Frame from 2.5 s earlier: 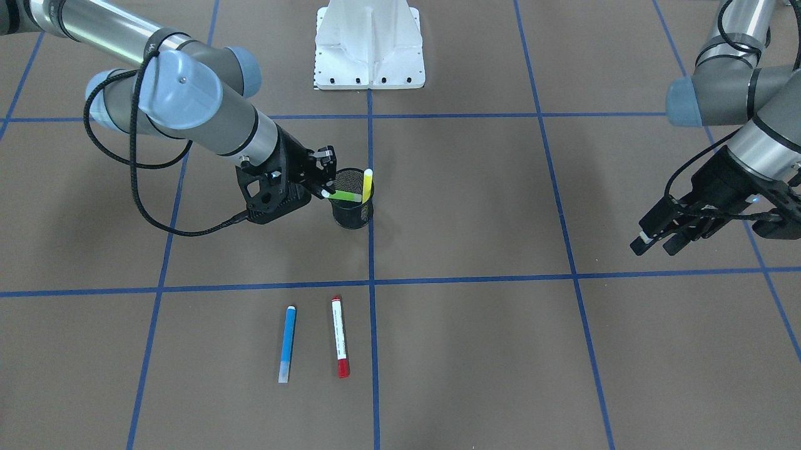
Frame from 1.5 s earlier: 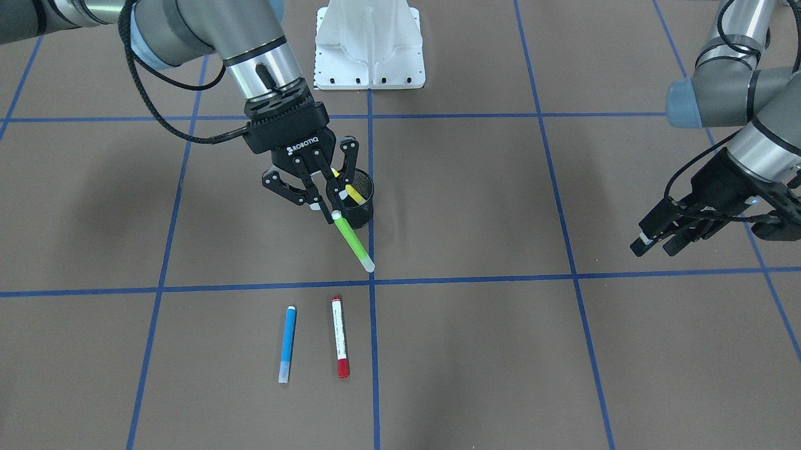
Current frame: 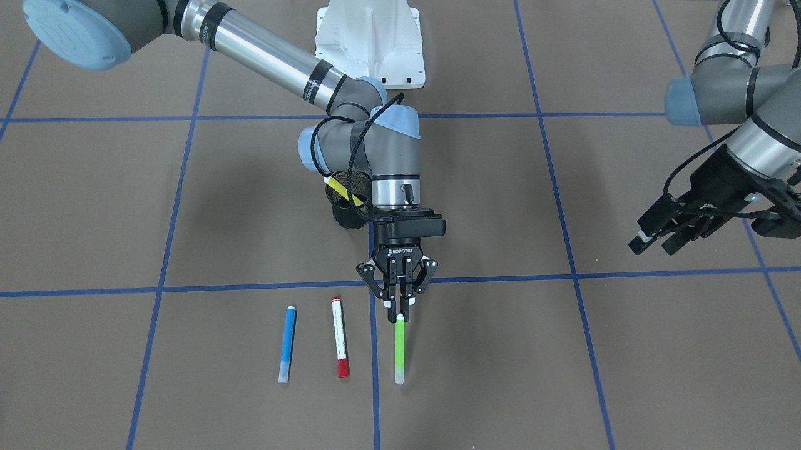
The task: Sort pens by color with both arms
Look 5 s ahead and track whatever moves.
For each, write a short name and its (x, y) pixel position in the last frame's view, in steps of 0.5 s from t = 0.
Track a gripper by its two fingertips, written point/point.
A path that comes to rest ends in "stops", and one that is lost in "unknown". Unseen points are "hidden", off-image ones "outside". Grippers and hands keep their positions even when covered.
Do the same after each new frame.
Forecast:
robot's left gripper: (664, 252)/(633, 251) (664, 252)/(633, 251) (663, 251)/(632, 250) (656, 245)/(624, 247) (590, 209)/(550, 217) (476, 170)/(431, 185) (384, 172)/(340, 193) (348, 170)/(309, 196) (346, 168)/(311, 197) (347, 162)/(317, 188) (349, 164)/(321, 187)
robot's right gripper: (402, 322)/(393, 323) (396, 323)/(386, 324) (405, 313)/(373, 319) (387, 303)/(334, 316) (256, 300)/(200, 316) (128, 294)/(74, 305) (50, 293)/(0, 299) (37, 293)/outside stops

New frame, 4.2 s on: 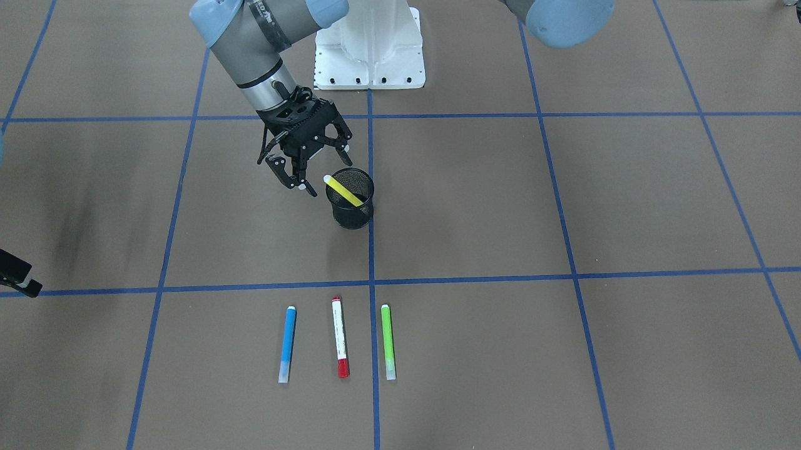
robot's left gripper: (348, 165)/(316, 193) (348, 163)/(318, 187) (348, 165)/(323, 186) (337, 174)/(332, 178) (330, 172)/(330, 173) (345, 170)/(330, 182) (353, 165)/(327, 185) (350, 168)/(331, 182) (347, 166)/(330, 180) (341, 171)/(334, 176) (333, 163)/(326, 168)

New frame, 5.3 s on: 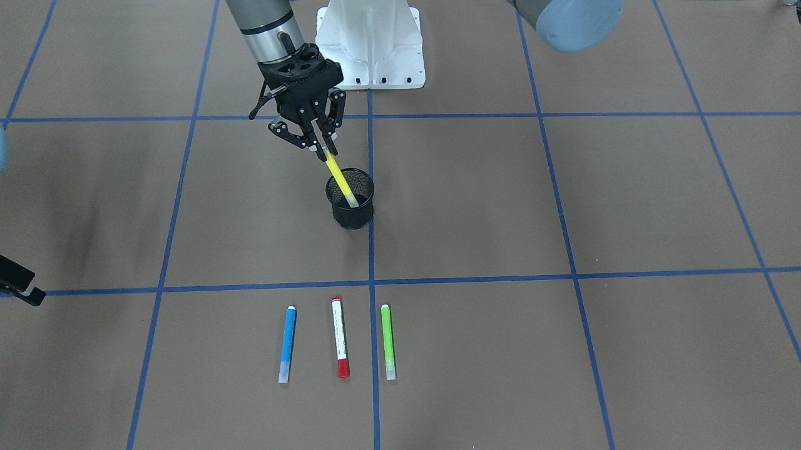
yellow pen: (340, 179) (366, 197) (391, 236) (415, 288) (439, 339) (441, 357) (433, 353) stops
robot's left gripper: (333, 154)/(325, 159) (358, 152)/(349, 157) (398, 235)/(388, 238) (434, 322)/(425, 325) (455, 331)/(446, 333) (445, 328)/(436, 330) (437, 325)/(429, 327) (446, 314)/(412, 321) (466, 287)/(419, 289) (573, 249)/(520, 250) (692, 226)/(638, 222)
robot's right gripper: (40, 301)/outside (41, 302)/outside (55, 300)/(8, 304) (94, 297)/(47, 307) (110, 296)/(63, 308) (112, 296)/(64, 309) (108, 300)/(59, 312) (102, 307)/(53, 317) (99, 309)/(49, 318) (80, 319)/(29, 324) (32, 324)/outside

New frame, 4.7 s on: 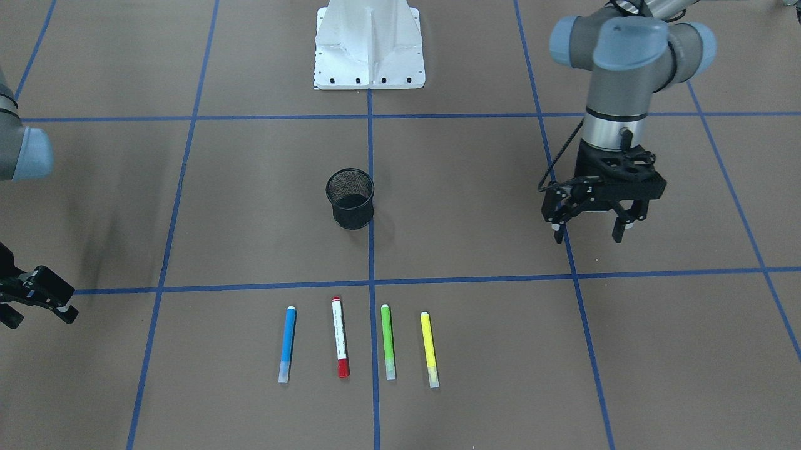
robot's left gripper: (614, 241)/(560, 241) (724, 219)/(669, 214) outside/(757, 188) outside/(781, 178) outside/(784, 179) outside/(784, 183) outside/(784, 184) outside/(793, 181) outside/(794, 180) outside/(790, 177) outside/(788, 176)
robot's right gripper: (71, 320)/(20, 325) (7, 322)/outside outside outside outside outside outside outside outside outside outside

